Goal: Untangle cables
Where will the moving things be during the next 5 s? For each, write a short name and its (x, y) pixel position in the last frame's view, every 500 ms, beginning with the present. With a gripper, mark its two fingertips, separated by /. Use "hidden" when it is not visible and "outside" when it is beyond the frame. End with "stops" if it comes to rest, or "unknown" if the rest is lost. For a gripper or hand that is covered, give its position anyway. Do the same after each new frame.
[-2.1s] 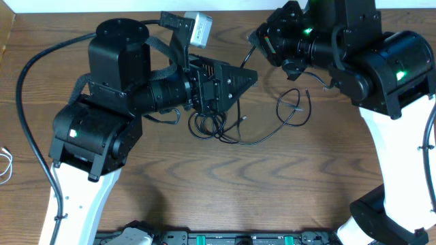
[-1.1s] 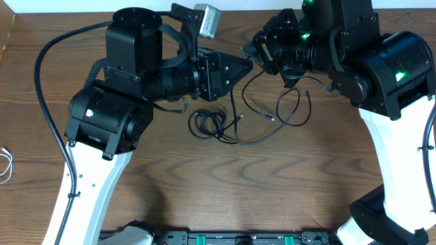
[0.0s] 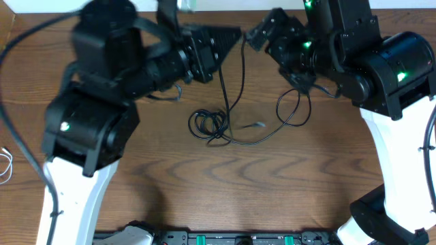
short black cable: (232, 95) (214, 55) (149, 32) (100, 37) (118, 42) (119, 37) (115, 39) (104, 49) (89, 46) stops
robot's left gripper: (237, 31)/(238, 31) outside outside outside outside outside outside/(22, 4) (65, 60)/(88, 41) (101, 78)/(118, 55) (110, 84)/(116, 63) (102, 66)/(102, 64)
robot's right gripper: (248, 36)/(277, 66) (271, 55)/(310, 78) (269, 62)/(314, 72) (263, 71)/(306, 78) (261, 72)/(305, 78) (259, 80)/(300, 85) (258, 87)/(299, 91) (248, 94)/(289, 95) (242, 100)/(283, 99) stops

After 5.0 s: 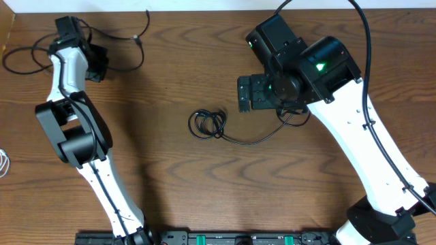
short black cable: (89, 44) (96, 34) (85, 41) stops
long black cable: (237, 125) (237, 125) (237, 125) (237, 125) (237, 125) (237, 125) (237, 125) (237, 125) (237, 125) (242, 103) (223, 100)
robot's left gripper: (103, 67)/(104, 65) (74, 45)/(77, 16) (68, 77)/(81, 50) (57, 82)/(76, 44) (97, 102)/(130, 72) (122, 140)/(160, 121) (166, 133)/(198, 125) (204, 122)/(218, 119) (210, 124)/(217, 123) (223, 107)/(224, 107) (215, 73)/(216, 73)
robot's right gripper: (242, 100)/(284, 99) (243, 101)/(284, 99) (243, 101)/(284, 99) (243, 101)/(284, 99) (243, 101)/(284, 99) (243, 101)/(284, 99) (258, 98)/(299, 99) (287, 87)/(329, 93) (284, 89)/(326, 94) (285, 96)/(325, 100) (268, 110)/(298, 110)

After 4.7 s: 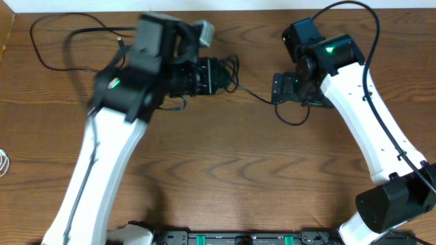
long black cable: (245, 87) (208, 109) (232, 109) (254, 107) (262, 103) (257, 102) (254, 103) (252, 103) (248, 108) (238, 114) (212, 120)
robot's left gripper: (226, 76)/(228, 76) (199, 83)/(200, 82) (233, 80)/(235, 79) (243, 84)/(244, 83) (177, 95)/(178, 94) (187, 80)/(188, 79) (211, 70)/(212, 70) (233, 66)/(234, 65) (232, 61)/(233, 60) (167, 82)/(169, 81) (150, 88)/(156, 84)
robot's right gripper: (279, 98)/(317, 102) (246, 111)/(275, 110) (232, 93)/(254, 86) (262, 87)/(275, 89) (283, 90)/(307, 96) (247, 84)/(276, 85) (260, 91)/(294, 94) (244, 105)/(277, 101) (259, 115)/(266, 114) (258, 98)/(258, 98) (263, 75)/(263, 75)

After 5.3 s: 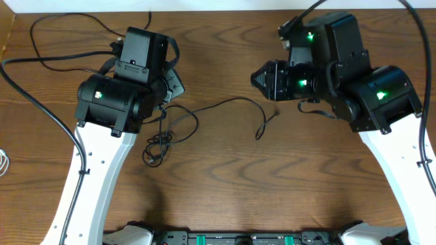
long black cable: (185, 129) (185, 129) (185, 129) (186, 130) (189, 124) (191, 116) (191, 116) (191, 116) (190, 115) (191, 114) (200, 94)
robot's left gripper: (161, 85)/(168, 81) (127, 125)/(150, 111) (135, 151)/(148, 131) (149, 148)/(154, 139) (157, 117)/(158, 116) (173, 94)/(174, 93) (158, 117)/(171, 109) (159, 117)/(167, 116) (159, 107)/(171, 104) (164, 111)/(172, 109) (181, 83)/(182, 82)
robot's right gripper: (251, 80)/(264, 79) (248, 95)/(273, 94) (249, 99)/(277, 96) (248, 99)/(277, 95) (247, 98)/(277, 95) (224, 100)/(254, 93) (225, 104)/(257, 97) (226, 102)/(259, 95) (227, 103)/(260, 96) (227, 104)/(260, 97) (226, 100)/(259, 92)

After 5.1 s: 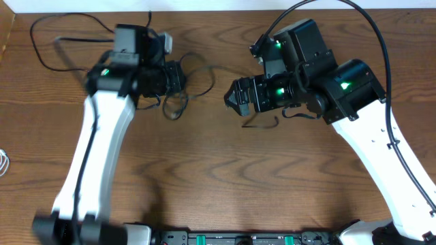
long black cable: (201, 92) (211, 102) (223, 93) (235, 84) (254, 85) (243, 100) (195, 104) (191, 101) (180, 113) (179, 119) (181, 121)
robot's left gripper: (185, 77)/(187, 76) (215, 68)/(216, 68) (167, 76)/(168, 75) (126, 96)/(127, 95) (127, 104)/(128, 103) (108, 107)/(109, 106) (137, 90)/(138, 89) (189, 90)/(190, 90) (134, 109)/(148, 105) (127, 109)/(158, 92) (116, 115)/(145, 94)
robot's right gripper: (225, 98)/(259, 91) (214, 84)/(246, 80) (257, 111)/(290, 112) (286, 79)/(319, 88) (350, 53)/(384, 68) (376, 67)/(421, 92) (320, 74)/(360, 83) (310, 73)/(348, 82) (284, 72)/(319, 78) (261, 77)/(293, 78) (246, 61)/(268, 58)

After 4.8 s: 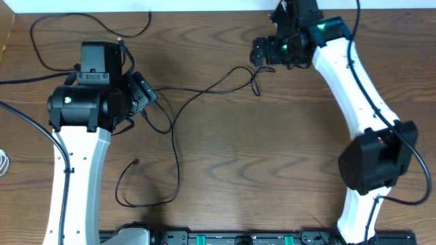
long black cable: (181, 121) (181, 121) (181, 118) (232, 95) (244, 110) (218, 108) (191, 107) (165, 111) (139, 123) (120, 132) (116, 134)
robot's left gripper: (116, 112)/(145, 91) (116, 116)/(145, 95) (145, 103)/(174, 88) (192, 82)/(219, 92) (219, 74)/(244, 94) (234, 61)/(245, 68) (199, 55)/(200, 55) (91, 48)/(92, 47) (33, 78)/(34, 77) (20, 124)/(38, 96) (69, 116)/(90, 91)
robot's right gripper: (251, 57)/(282, 55) (246, 78)/(257, 76) (250, 60)/(250, 60) (278, 24)/(278, 24) (252, 27)/(252, 27) (240, 32)/(240, 32) (270, 37)/(287, 62) (296, 55)/(328, 79) (294, 55)/(328, 77) (287, 58)/(322, 78) (286, 58)/(323, 78)

